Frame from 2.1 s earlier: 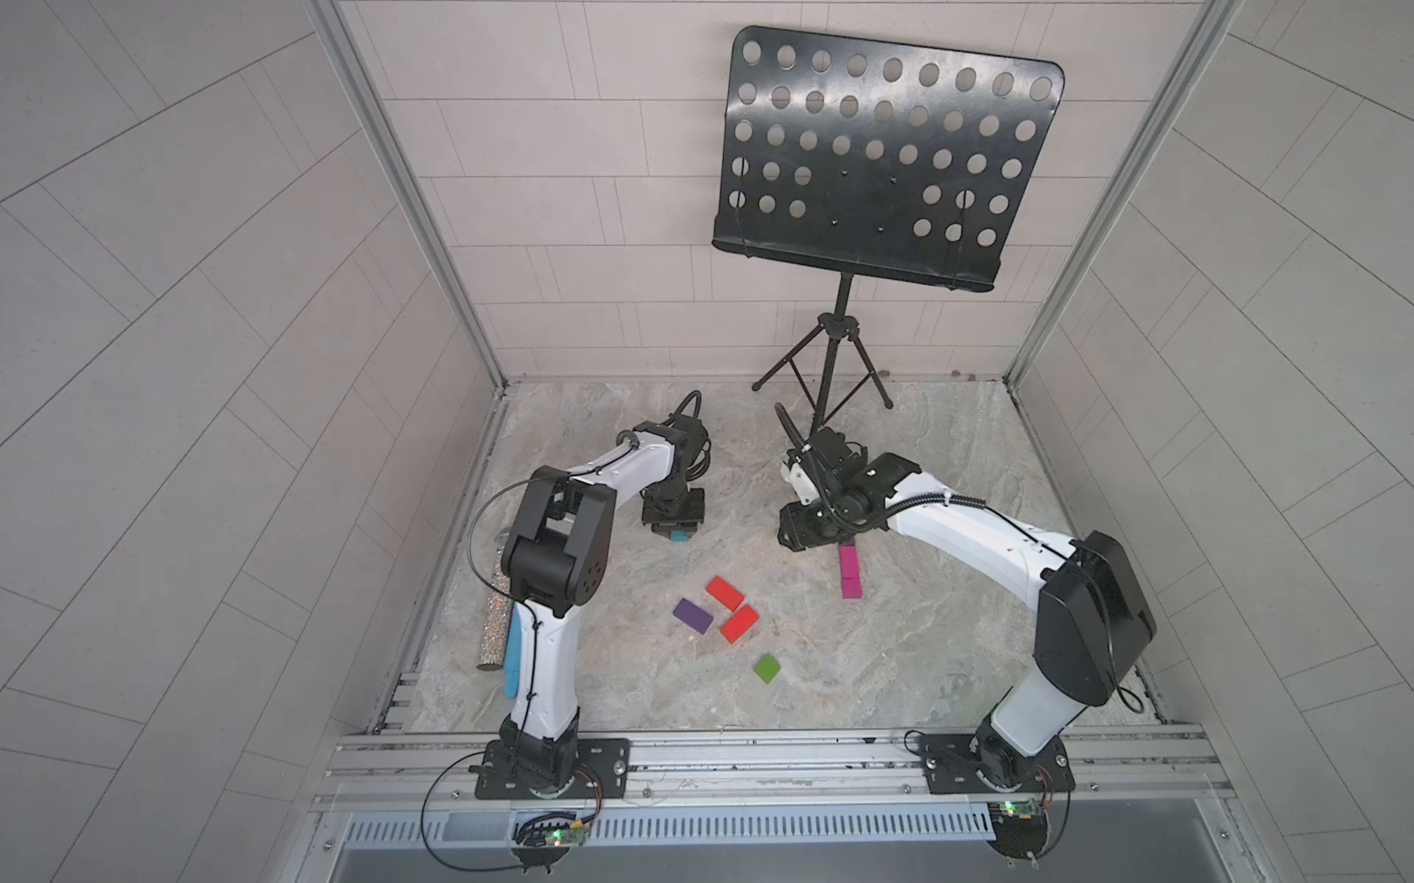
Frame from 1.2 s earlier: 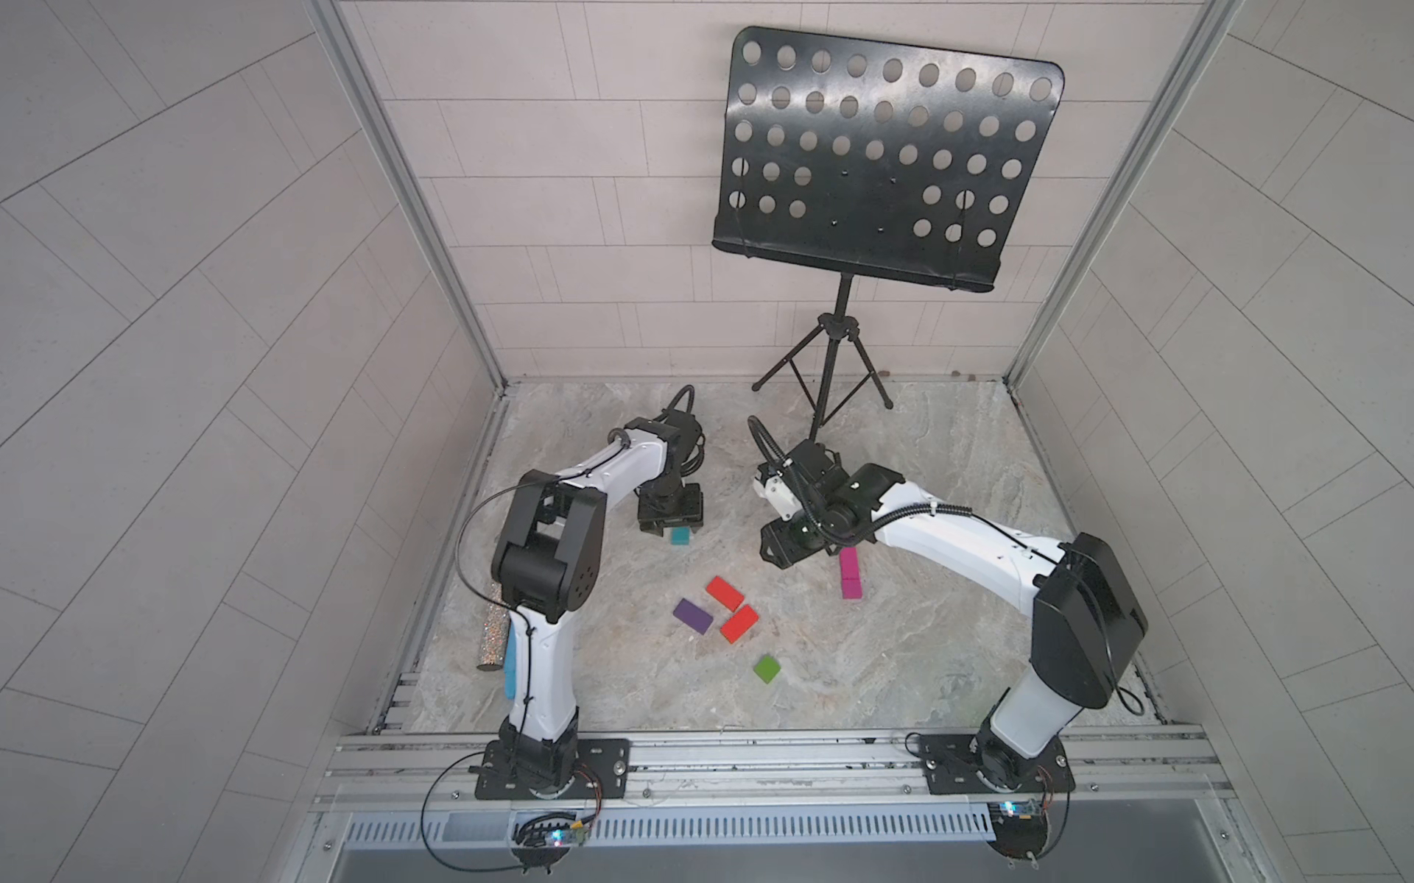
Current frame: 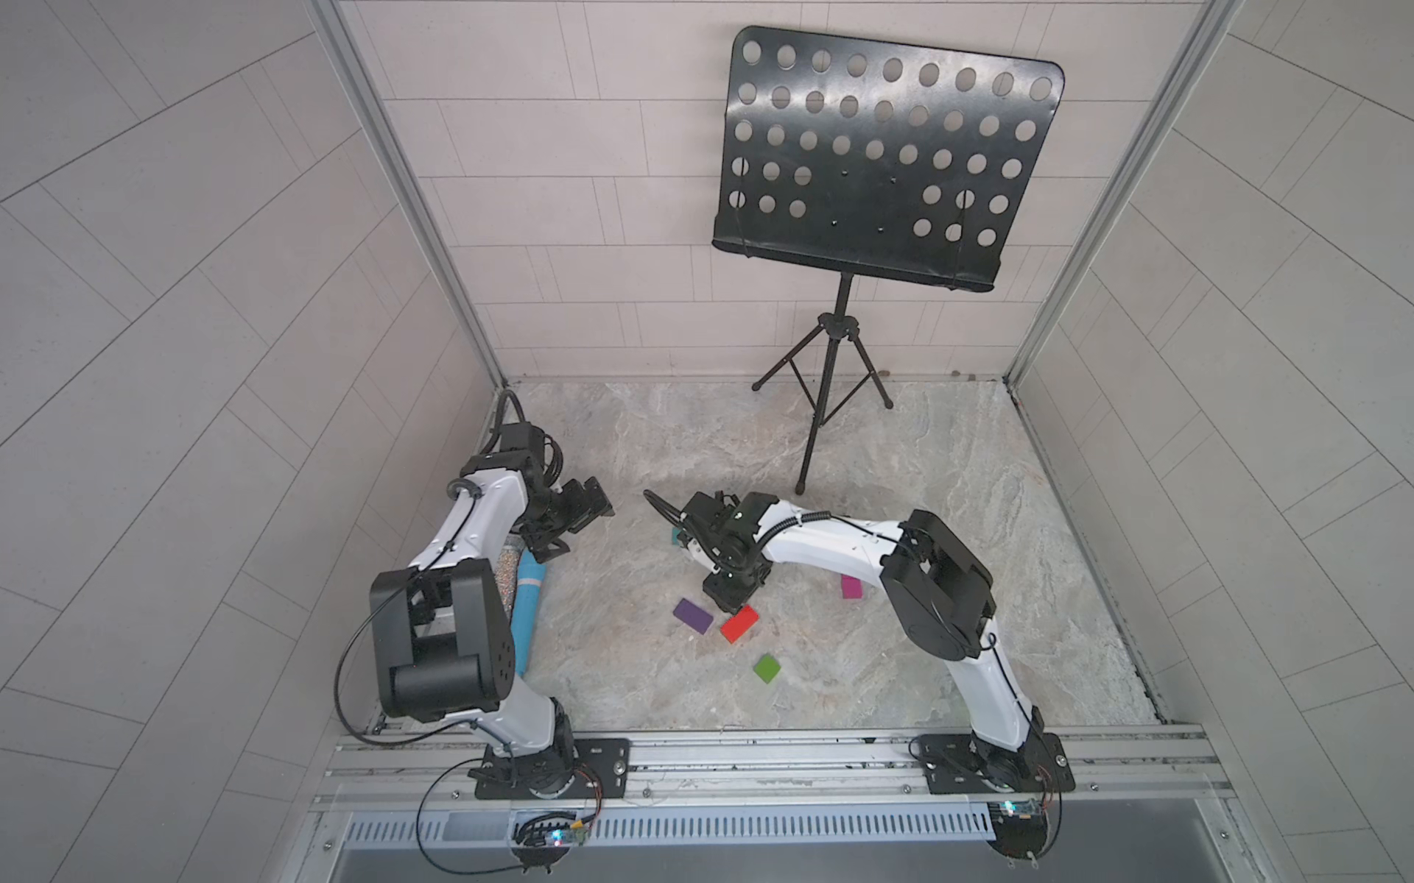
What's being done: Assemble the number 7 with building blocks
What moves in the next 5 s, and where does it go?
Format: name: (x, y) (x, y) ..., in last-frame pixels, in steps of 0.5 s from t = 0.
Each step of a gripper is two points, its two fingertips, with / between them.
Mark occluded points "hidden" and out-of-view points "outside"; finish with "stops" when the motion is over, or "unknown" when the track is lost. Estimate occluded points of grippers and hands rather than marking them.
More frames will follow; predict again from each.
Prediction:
left gripper: (568, 552)/(612, 514) (570, 554)/(612, 517) (577, 556)/(618, 518) (584, 558)/(622, 517) (595, 557)/(631, 519) (614, 549)/(651, 520) (632, 543)/(668, 522) (642, 543)/(669, 524) (652, 543)/(671, 527) stops
right gripper: (709, 587)/(731, 611) (707, 585)/(731, 605) (700, 547)/(726, 566) (696, 543)/(722, 561) (710, 535)/(734, 551) (745, 516)/(763, 527) (769, 504)/(782, 511) (746, 520)/(758, 529) (723, 536)/(734, 546) stops

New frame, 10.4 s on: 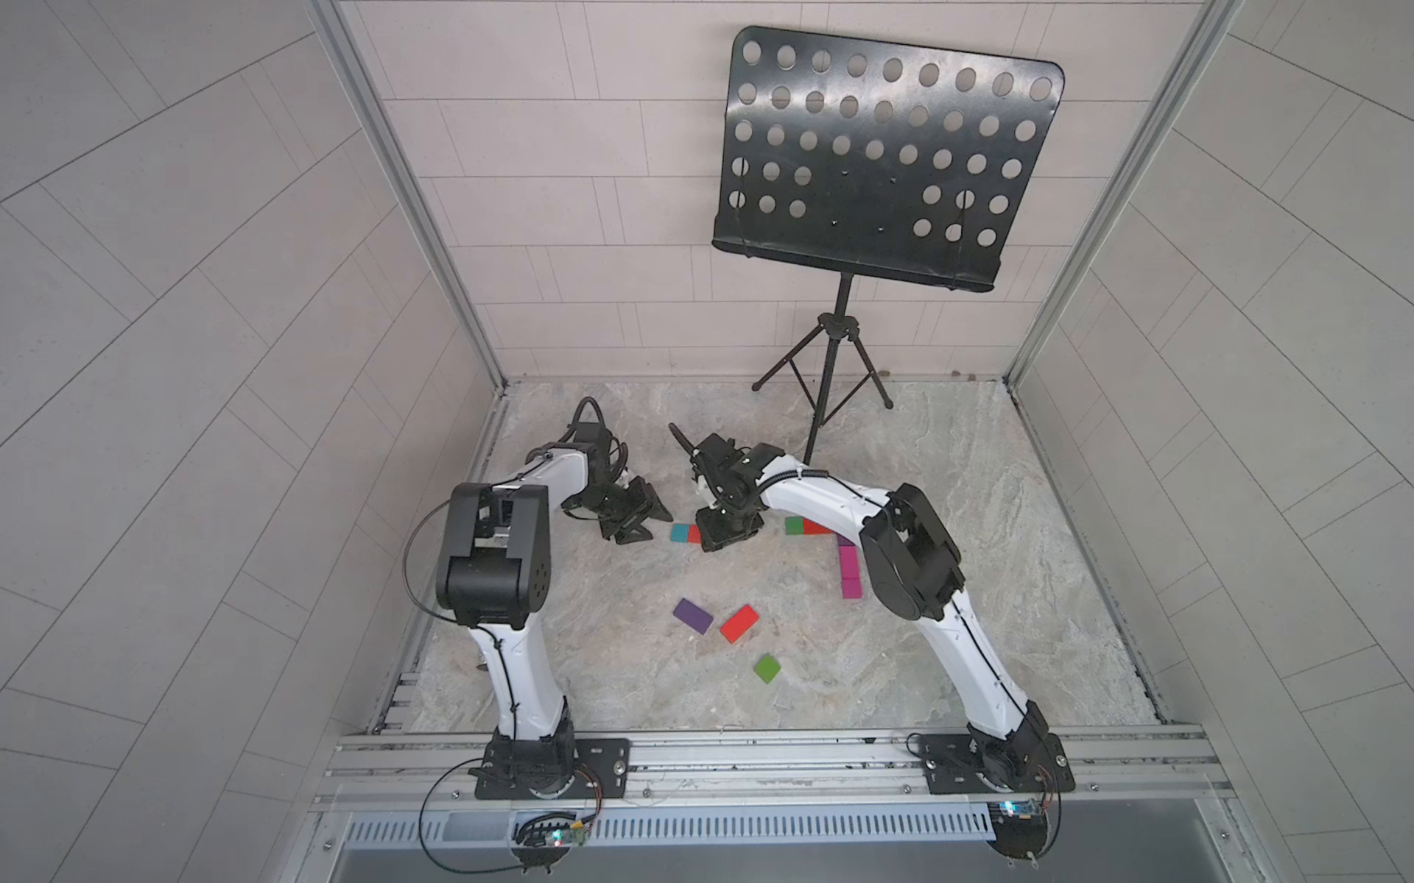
left gripper: (652, 539)/(672, 519) (656, 541)/(673, 524) (662, 540)/(677, 525) (668, 536)/(680, 522) (669, 534)/(683, 521) (669, 534)/(683, 521) (667, 534)/(682, 520) (653, 532)/(677, 512) (607, 540)/(639, 505) (590, 550)/(623, 509) (586, 559)/(619, 517)
right gripper: (700, 545)/(714, 552) (707, 542)/(722, 548) (714, 525)/(730, 531) (706, 525)/(724, 531) (704, 528)/(722, 535) (703, 530)/(720, 536) (703, 529)/(722, 535) (703, 523)/(731, 527) (683, 578)/(708, 590) (675, 604)/(697, 621) (674, 612)/(696, 631)

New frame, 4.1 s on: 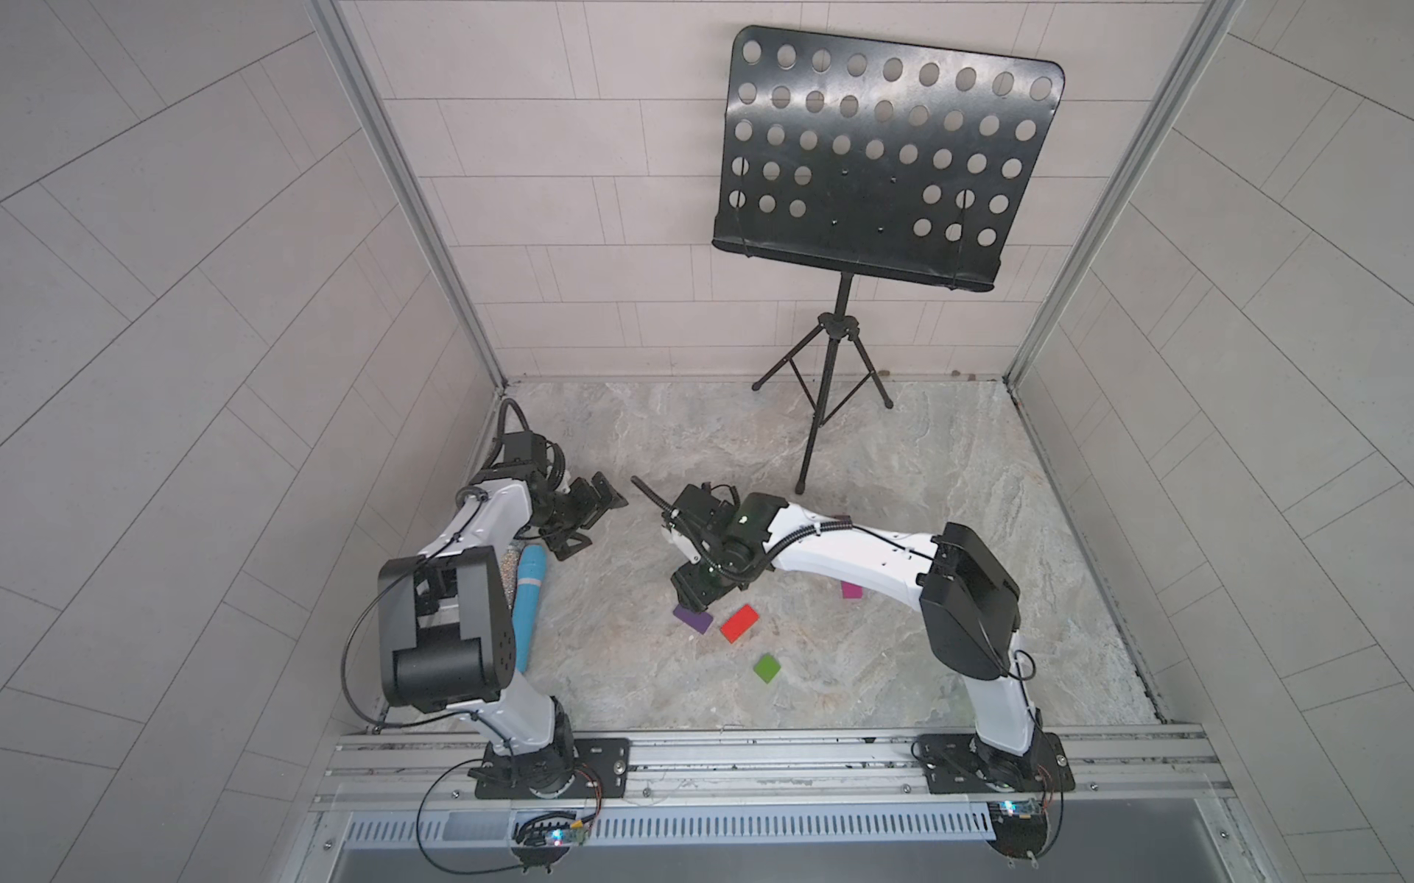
purple rectangular block: (694, 616) hidden hidden hidden (749, 523) (742, 542) stops
left gripper: (592, 543)/(625, 503) (589, 552)/(622, 511) (586, 560)/(620, 518) (600, 553)/(634, 512) (616, 549)/(651, 510) (632, 552)/(667, 517) stops
right gripper: (676, 598)/(698, 614) (675, 606)/(697, 624) (676, 610)/(698, 629) (712, 560)/(736, 566) (736, 529)/(762, 525) (728, 546)/(756, 544) (726, 550)/(755, 548) stops

